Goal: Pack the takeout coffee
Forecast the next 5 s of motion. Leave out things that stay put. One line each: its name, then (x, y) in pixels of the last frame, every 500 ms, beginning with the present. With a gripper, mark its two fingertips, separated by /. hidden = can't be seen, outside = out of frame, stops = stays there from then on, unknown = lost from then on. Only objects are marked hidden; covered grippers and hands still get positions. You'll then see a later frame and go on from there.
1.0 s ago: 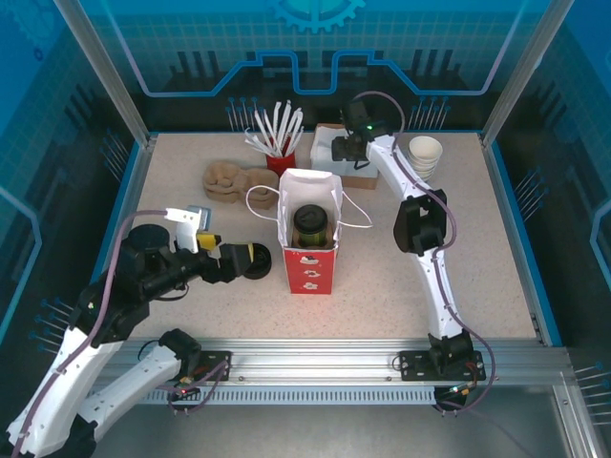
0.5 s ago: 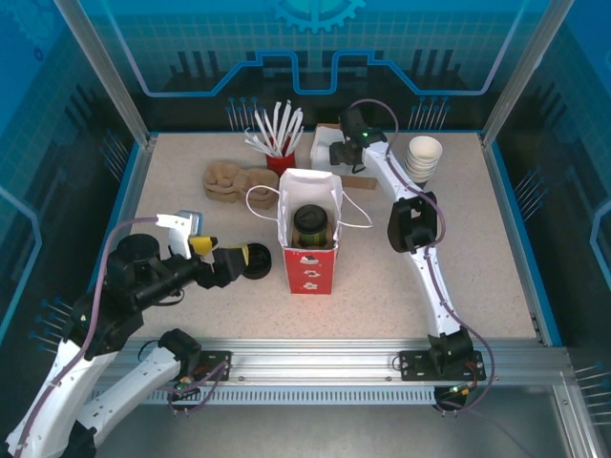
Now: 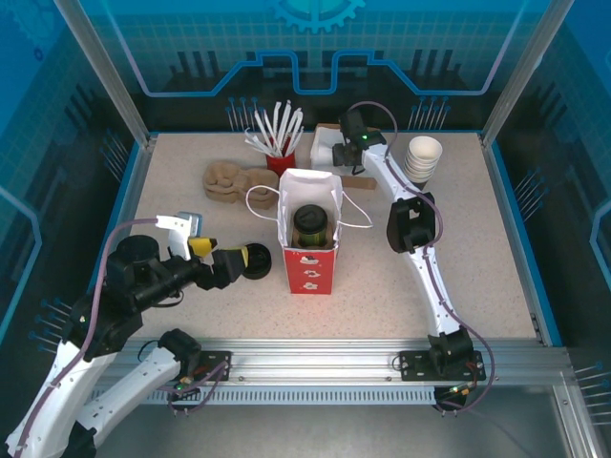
white paper napkin: (342, 152) (342, 138) (342, 124) (342, 111) (342, 73) (312, 119) (300, 156) (299, 175) (300, 189) (307, 196) (307, 206)
robot's left gripper: (218, 241)/(246, 249) (219, 242)/(247, 250) (219, 243)/(248, 251) (219, 244)/(247, 252) (217, 245)/(248, 249) (231, 241)/(261, 237) (251, 221)/(278, 218) (263, 209)/(281, 206) (271, 207)/(284, 204) (277, 205)/(284, 204) (280, 203)/(285, 202)
robot's right gripper: (339, 159)/(354, 157) (342, 158)/(349, 158) (346, 146)/(347, 145) (354, 112)/(354, 112) (353, 77)/(353, 77) (329, 122)/(329, 123) (316, 161)/(317, 161) (312, 177)/(312, 177) (311, 193)/(312, 193) (318, 201)/(318, 201) (317, 211)/(318, 211)

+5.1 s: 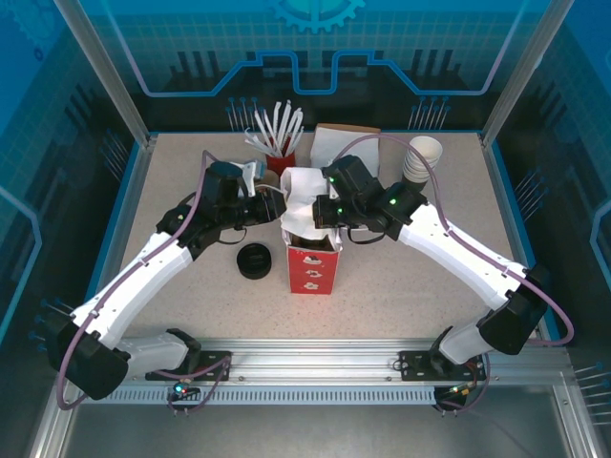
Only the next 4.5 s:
white paper napkin: (306, 208) (309, 214) (310, 217) stops
robot's left gripper: (281, 203)/(285, 202) (281, 205)/(286, 204) (281, 206)/(285, 205) (282, 206)/(286, 205) (279, 206)/(287, 204) (262, 184)/(283, 182) (192, 196)/(227, 191) (166, 233)/(199, 220) (171, 243)/(203, 231) (187, 227)/(219, 222)
robot's right gripper: (317, 213)/(318, 213) (320, 217)/(321, 216) (318, 225)/(318, 225) (307, 207)/(319, 204) (314, 187)/(328, 184) (369, 182)/(389, 180) (419, 207)/(456, 211) (417, 234)/(452, 238) (408, 223)/(442, 223) (393, 218)/(425, 213)

